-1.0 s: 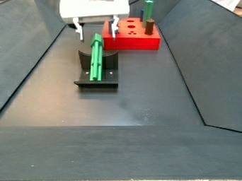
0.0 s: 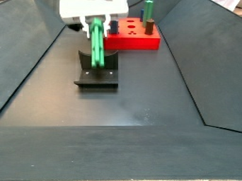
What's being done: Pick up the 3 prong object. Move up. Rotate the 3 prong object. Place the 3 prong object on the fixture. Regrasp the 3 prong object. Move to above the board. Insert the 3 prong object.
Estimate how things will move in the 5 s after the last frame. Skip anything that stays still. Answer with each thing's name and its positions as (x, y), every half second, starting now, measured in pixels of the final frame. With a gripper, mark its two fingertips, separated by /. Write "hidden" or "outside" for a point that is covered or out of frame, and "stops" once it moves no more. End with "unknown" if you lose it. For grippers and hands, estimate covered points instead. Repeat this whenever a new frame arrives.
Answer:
green three-prong peg: (97, 42) (93, 16) (88, 3) hidden hidden hidden hidden hidden hidden (130, 1) (130, 2)
gripper: (93, 39)/(105, 38) (88, 16)/(101, 15) outside outside outside outside outside outside outside outside outside

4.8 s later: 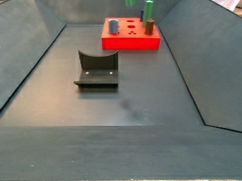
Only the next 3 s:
green three-prong peg: (130, 1) (130, 3) (128, 7) (129, 10) (131, 12) (132, 14) (130, 15)
gripper: outside outside outside (119, 0)/outside (124, 4)/(129, 0) (124, 6)/(129, 1) (124, 8)/(128, 4)

